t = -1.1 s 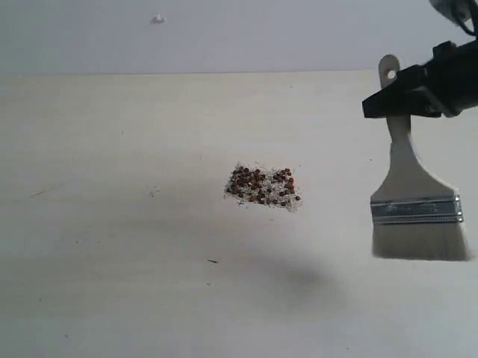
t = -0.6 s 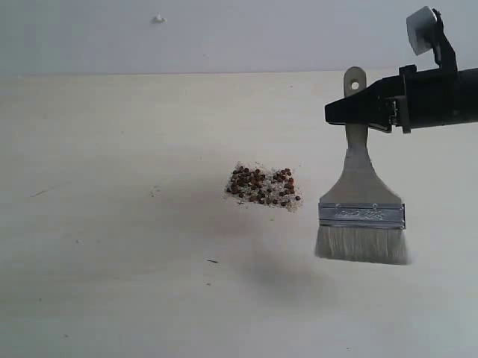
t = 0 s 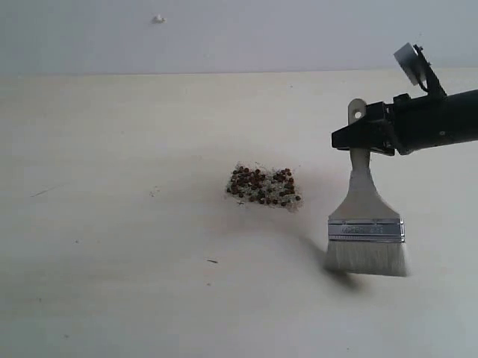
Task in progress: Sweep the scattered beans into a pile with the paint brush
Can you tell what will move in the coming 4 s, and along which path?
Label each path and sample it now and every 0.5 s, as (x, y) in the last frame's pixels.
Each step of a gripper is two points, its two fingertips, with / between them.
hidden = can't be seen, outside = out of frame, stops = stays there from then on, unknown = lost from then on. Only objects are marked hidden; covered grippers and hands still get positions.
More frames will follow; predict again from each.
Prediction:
robot's right gripper: (331, 143)/(334, 144) (341, 140)/(345, 142) (349, 124)/(370, 128) (433, 81)/(434, 81) outside outside outside stops

